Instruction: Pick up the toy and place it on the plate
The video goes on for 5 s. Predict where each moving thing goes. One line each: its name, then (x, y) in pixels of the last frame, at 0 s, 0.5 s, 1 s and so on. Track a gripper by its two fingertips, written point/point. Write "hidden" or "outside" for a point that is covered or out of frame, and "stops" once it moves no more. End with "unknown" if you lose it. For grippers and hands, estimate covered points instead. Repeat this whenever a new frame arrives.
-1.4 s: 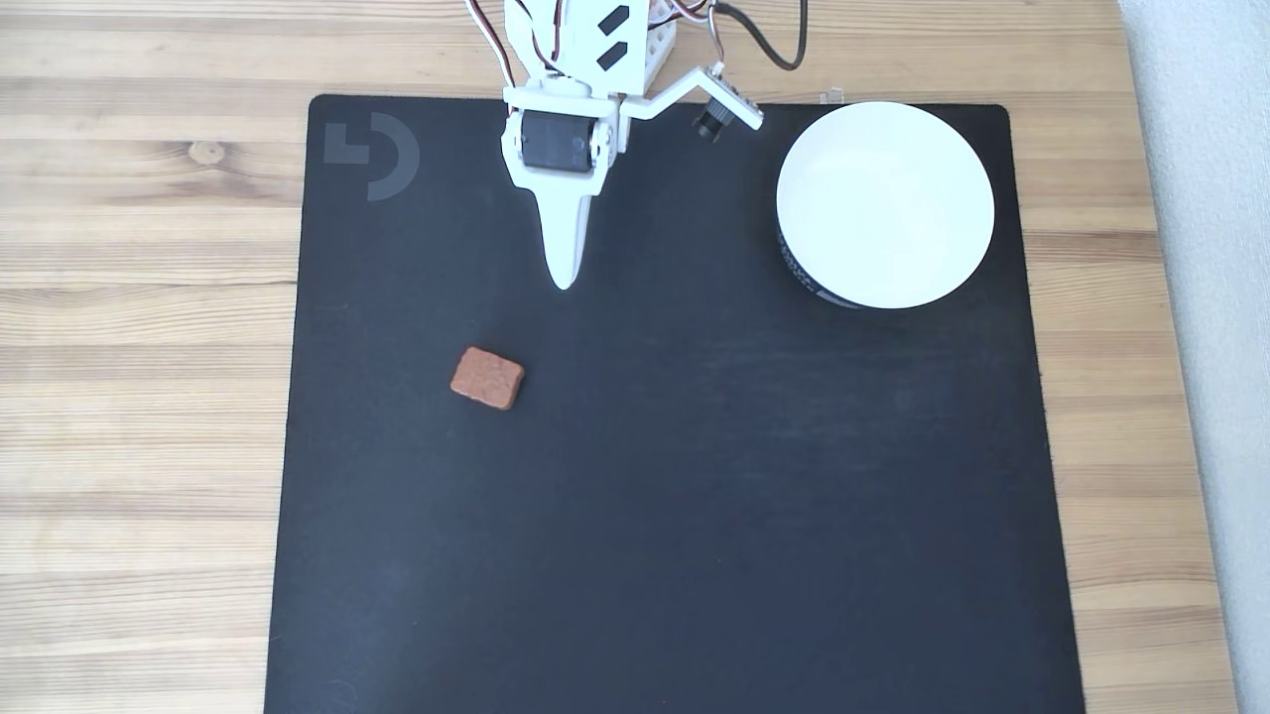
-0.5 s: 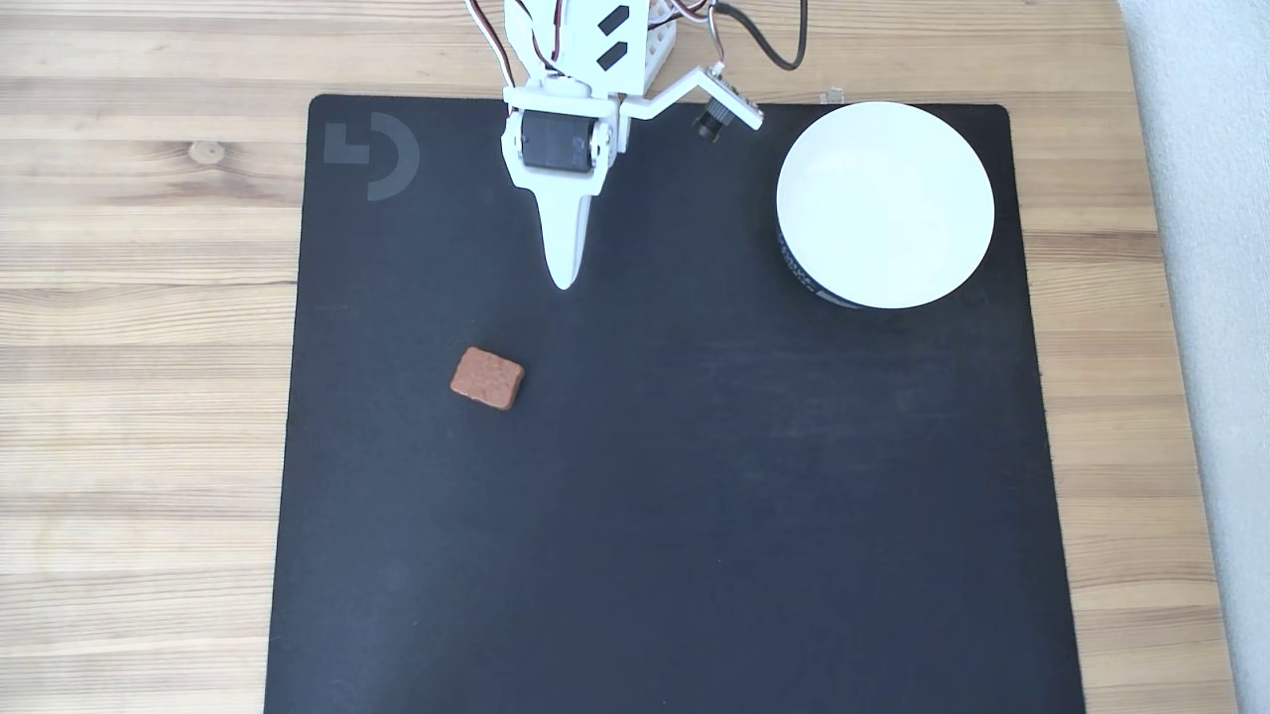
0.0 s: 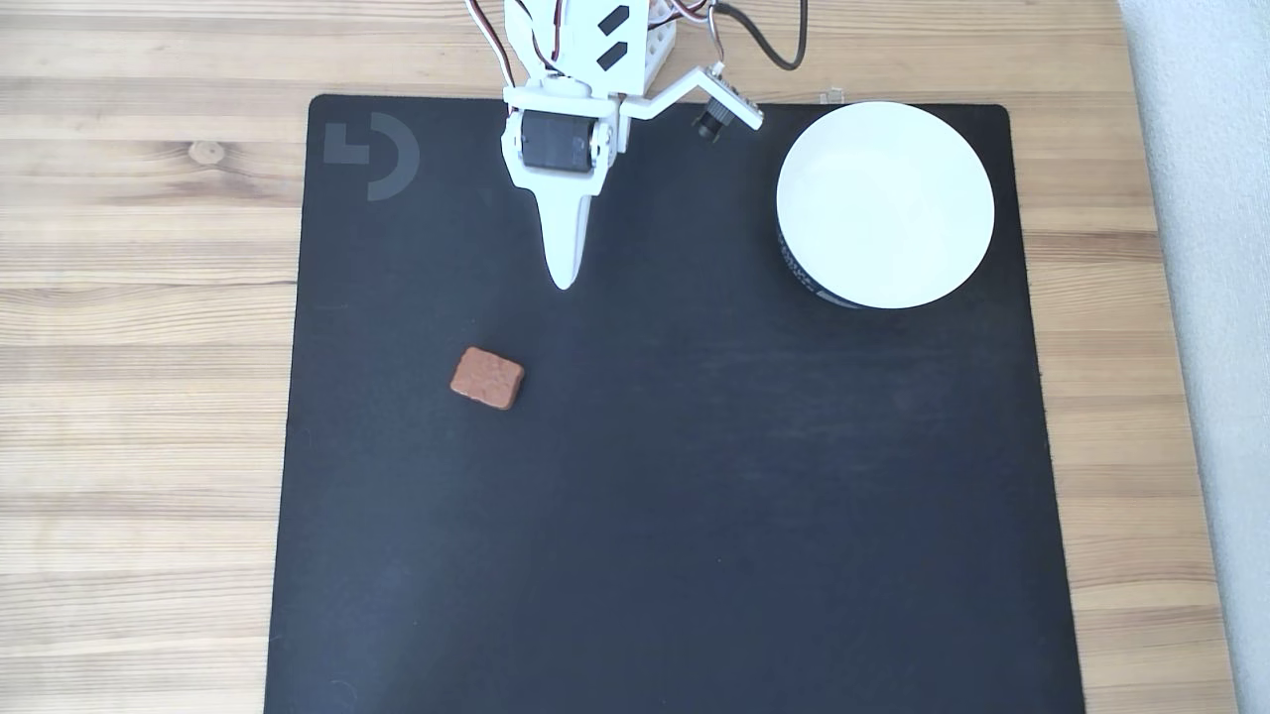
gripper: (566, 287)/(565, 287) (566, 287)/(565, 287) (566, 287)/(565, 287) (566, 287)/(565, 287) (562, 287)/(562, 287) (564, 275)/(564, 275) (550, 308)/(550, 309) (437, 341)/(437, 341) (437, 370)/(437, 370) (451, 379)/(451, 379) (465, 376)/(465, 376)

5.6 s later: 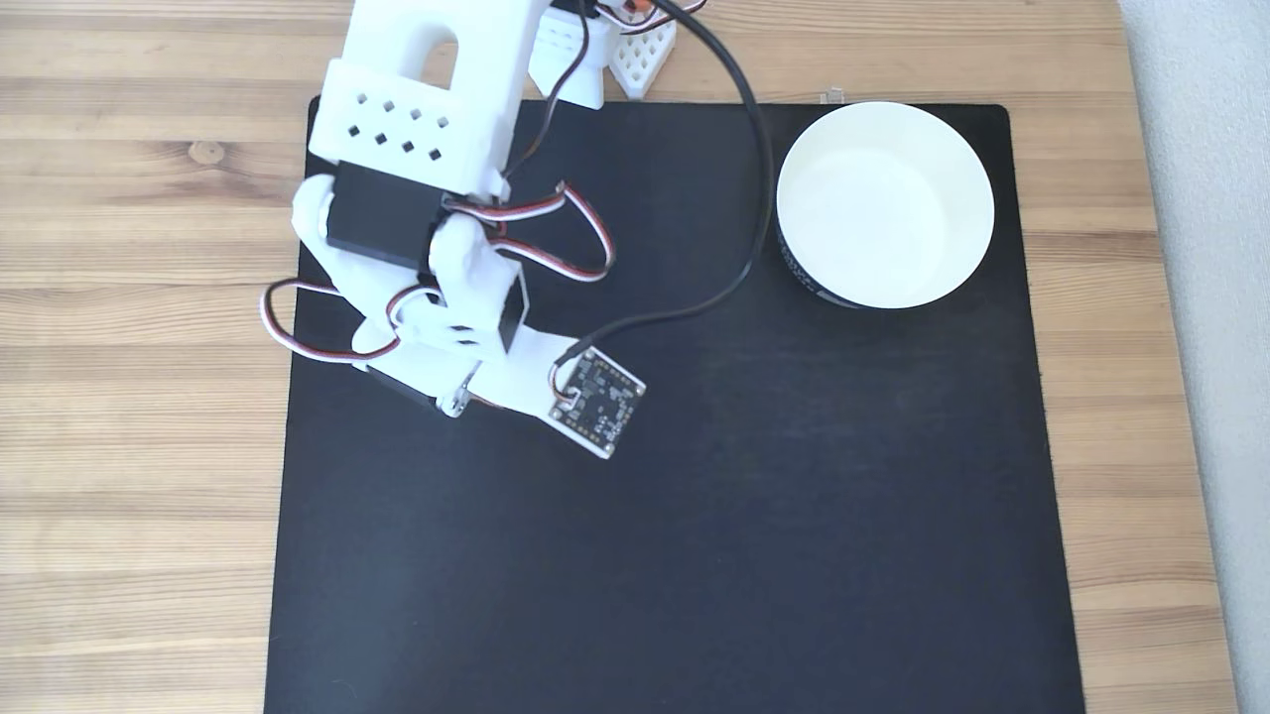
brown toy block: (488, 379) (488, 379) (488, 379) (488, 379) (488, 379) (488, 379) (486, 381) hidden (498, 387) (652, 406) (914, 257)
gripper: (479, 377)/(479, 377) (489, 353)/(489, 353) (493, 344)/(457, 397) (498, 345)/(455, 410) (505, 340)/(465, 403) (514, 336)/(478, 395) (514, 336)/(479, 394) (505, 353)/(495, 368) (504, 362)/(492, 377) (663, 399)/(650, 416) (972, 241)/(969, 259)

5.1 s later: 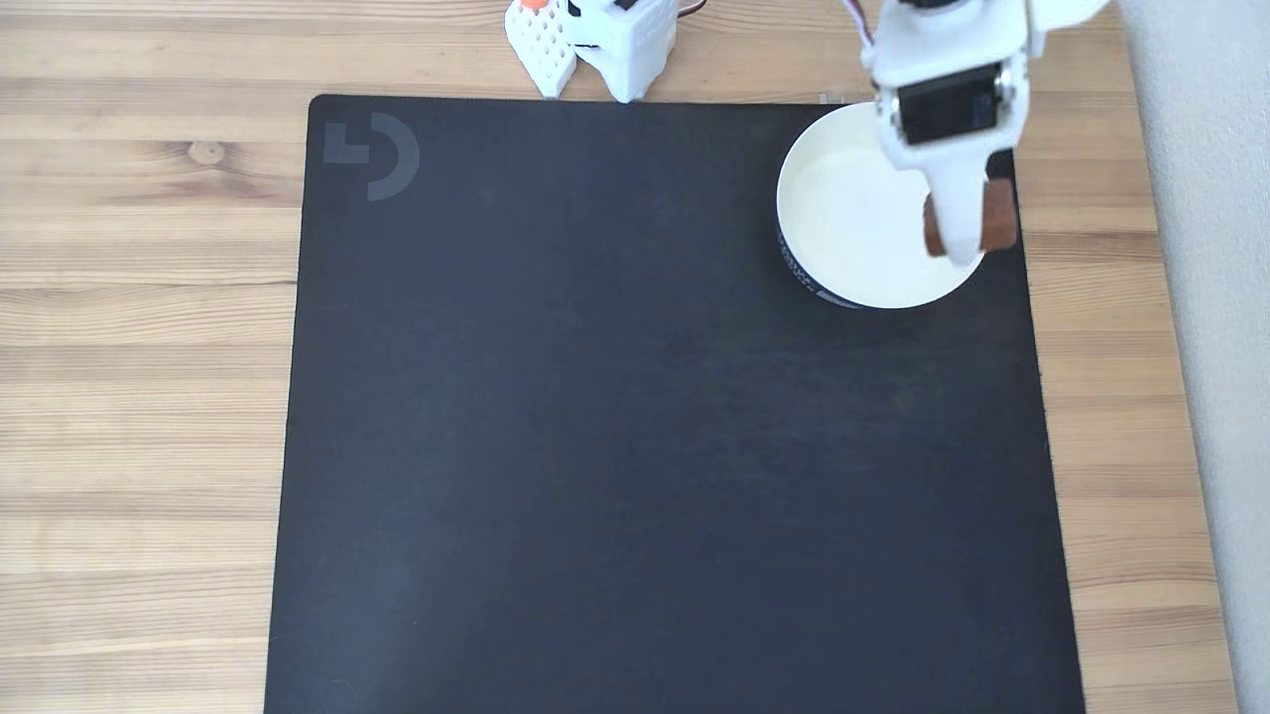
brown toy block: (970, 218) (878, 183) (844, 183) (842, 230) (843, 264) stops
gripper: (978, 207)/(974, 224) (876, 178)/(870, 193) (852, 171)/(846, 186) (853, 172)/(841, 205) (870, 174)/(862, 193) (714, 281)/(711, 284) (597, 287)/(596, 288) (597, 299)/(597, 299) (598, 288)/(598, 288) stops

